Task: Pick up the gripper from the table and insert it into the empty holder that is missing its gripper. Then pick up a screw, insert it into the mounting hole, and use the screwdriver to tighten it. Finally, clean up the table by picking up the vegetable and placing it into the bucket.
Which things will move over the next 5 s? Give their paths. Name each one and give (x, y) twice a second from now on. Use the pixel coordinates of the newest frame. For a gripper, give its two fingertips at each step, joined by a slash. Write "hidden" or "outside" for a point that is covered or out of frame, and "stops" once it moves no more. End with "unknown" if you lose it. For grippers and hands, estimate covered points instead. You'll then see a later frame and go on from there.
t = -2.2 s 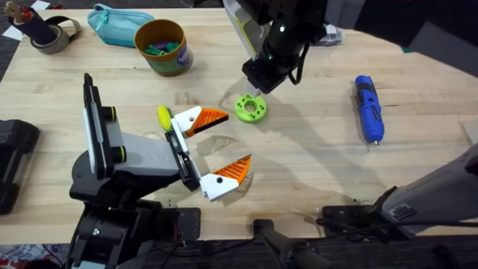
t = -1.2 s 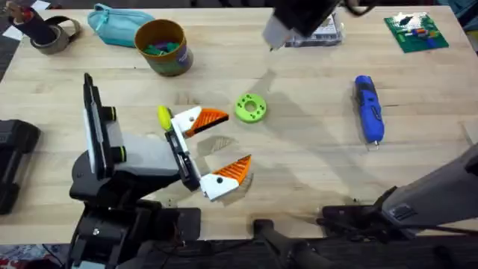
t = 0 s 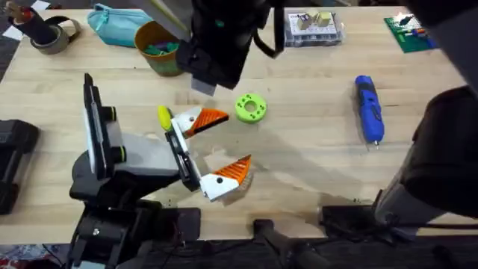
robot's right gripper: (210, 82)/(210, 82) (202, 94)/(202, 94) (195, 103)/(195, 103) (194, 106)/(194, 106) (191, 111)/(191, 111) (193, 114)/(193, 114) stops

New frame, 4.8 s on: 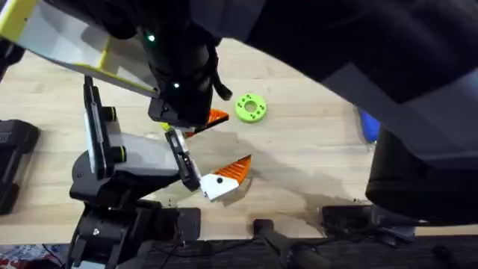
robot's right gripper: (192, 116)/(192, 116) (193, 116)/(193, 116) (193, 117)/(193, 117) (194, 120)/(194, 120) (194, 120)/(194, 120) (195, 137)/(204, 92) (194, 136)/(203, 91) (196, 124)/(208, 76) (211, 102)/(228, 53) (272, 86)/(305, 55) (303, 82)/(341, 55)

